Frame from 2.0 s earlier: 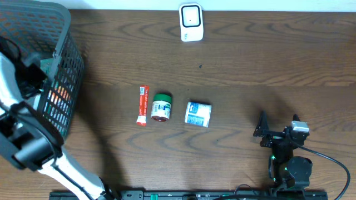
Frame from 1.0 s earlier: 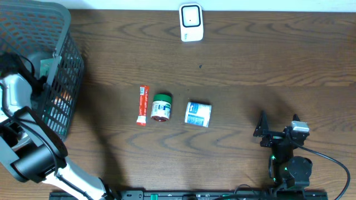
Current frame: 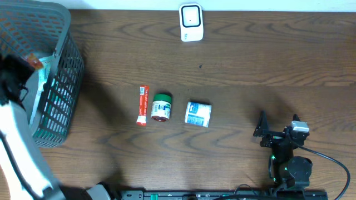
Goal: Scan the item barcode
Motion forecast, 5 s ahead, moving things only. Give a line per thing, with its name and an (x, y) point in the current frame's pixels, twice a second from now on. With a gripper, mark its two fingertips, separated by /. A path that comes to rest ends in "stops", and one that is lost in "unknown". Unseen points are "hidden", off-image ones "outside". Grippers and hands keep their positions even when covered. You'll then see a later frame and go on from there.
small orange packet: (33, 61) (60, 61) (150, 90) (142, 122) (128, 133) (123, 137) (121, 138) (121, 138) (125, 136) (130, 133) (134, 132)
robot's left gripper: (15, 69)/(18, 65) (49, 68)/(52, 64) (140, 89)/(143, 87) (134, 117)/(138, 116) (118, 126)/(125, 126) (110, 122)/(129, 120) (121, 99)/(122, 98) (109, 125)/(110, 125) (106, 139)/(106, 138) (115, 139)/(116, 138) (125, 118)/(127, 116)

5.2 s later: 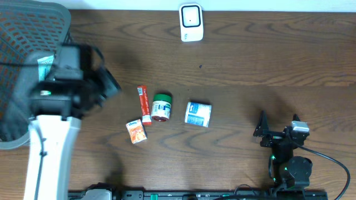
light teal wipes pack: (47, 73) (47, 73) (47, 73) (47, 73) (47, 73) (47, 73) (47, 73) (47, 71) (32, 53) (20, 48) (44, 32)
robot's left gripper: (94, 92)/(111, 80) outside outside/(17, 49) (26, 77)/(50, 67) (35, 81)/(57, 72) (40, 86)/(60, 77) (48, 87)/(55, 83) (54, 84)/(56, 83) (33, 65)/(36, 63) (28, 71)/(30, 68) (57, 59)/(61, 57)

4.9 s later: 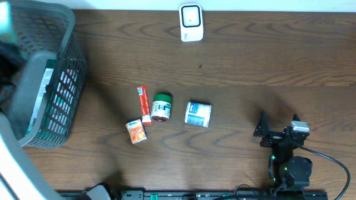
light teal wipes pack: (4, 25) (153, 51) (199, 61) (217, 65) (213, 62) (212, 63) (212, 65) (212, 68) (215, 74) (270, 86) (250, 100)
robot's left gripper: (21, 53)/(24, 50) (146, 70)/(150, 70) (198, 79)/(202, 80) (201, 75)/(204, 77) (200, 74)/(203, 75) (190, 74)/(192, 75) (197, 78)/(200, 79) (200, 80)/(203, 81) (177, 59)/(194, 67) (137, 49)/(157, 51) (120, 52)/(139, 51)
robot's right gripper: (262, 111)/(292, 115) (262, 111)/(292, 115) (262, 111)/(292, 115) (253, 112)/(281, 109) (232, 99)/(252, 88) (229, 82)/(237, 75) (218, 73)/(224, 69) (218, 66)/(221, 65) (225, 71)/(225, 71) (278, 81)/(278, 81) (252, 89)/(252, 89)

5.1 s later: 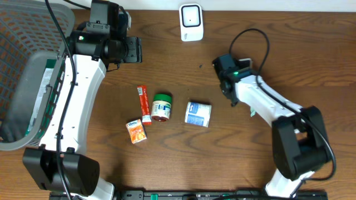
light teal wipes pack: (247, 102) (247, 102) (246, 102) (245, 102) (245, 103) (240, 102) (219, 102) stops
robot's left gripper: (120, 52)/(139, 51) (120, 52)/(139, 52) (128, 54)/(130, 54) (128, 53)/(130, 52) (118, 51)/(120, 51) (101, 55)/(103, 54) (59, 42)/(63, 40) outside/(0, 50) (5, 86)/(26, 69) (39, 104)/(57, 90) (49, 102)/(60, 93)
robot's right gripper: (246, 89)/(249, 88) (229, 77)/(256, 77) (267, 91)/(267, 91) (252, 111)/(252, 111) (254, 96)/(254, 96) (245, 104)/(245, 104) (225, 107)/(226, 107) (227, 86)/(247, 90) (231, 104)/(253, 110) (234, 103)/(257, 110) (234, 102)/(257, 108)

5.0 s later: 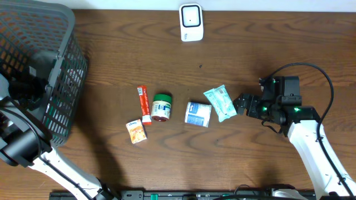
large green and white flat package: (51, 99) (51, 95) (46, 85) (22, 59) (4, 50) (126, 49) (240, 82) (269, 119) (275, 127) (272, 133) (272, 133)
robot's left gripper: (49, 102)/(60, 93) (57, 99)/(64, 92) (51, 83)/(51, 83) outside outside (118, 45)/(119, 44) (228, 81)/(229, 81) (259, 117)/(260, 118) (255, 109)/(271, 118) (243, 93)/(260, 100) (145, 54)/(150, 53)
robot's right gripper: (234, 102)/(257, 108) (234, 102)/(257, 108) (234, 102)/(257, 108) (234, 101)/(257, 107) (238, 97)/(261, 104) (276, 72)/(301, 86) (296, 70)/(320, 88) (301, 68)/(326, 85) (300, 70)/(326, 87) (297, 77)/(321, 92) (276, 92)/(301, 105)

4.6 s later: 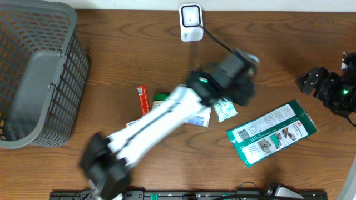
white tub with blue label: (198, 114) (198, 114) (198, 114) (198, 114) (198, 114) (198, 114) (198, 114) (198, 114) (198, 114) (196, 116) (193, 125)
robot's left gripper: (238, 84)/(251, 89) (131, 54)/(138, 53) (75, 68)/(93, 60) (101, 65)/(113, 61) (137, 59)/(143, 58) (172, 74)/(177, 74) (201, 86)/(205, 86) (213, 95)/(217, 97) (220, 101)/(223, 102) (215, 103)/(218, 104) (213, 104)/(216, 106)
robot's right gripper: (296, 80)/(320, 95) (271, 95)/(296, 107) (242, 104)/(263, 108) (238, 93)/(256, 96) (228, 104)/(239, 107) (225, 108)/(230, 110) (228, 110)/(228, 110) (229, 113)/(229, 113) (230, 113)/(230, 113) (230, 113)/(230, 113) (226, 112)/(232, 115)

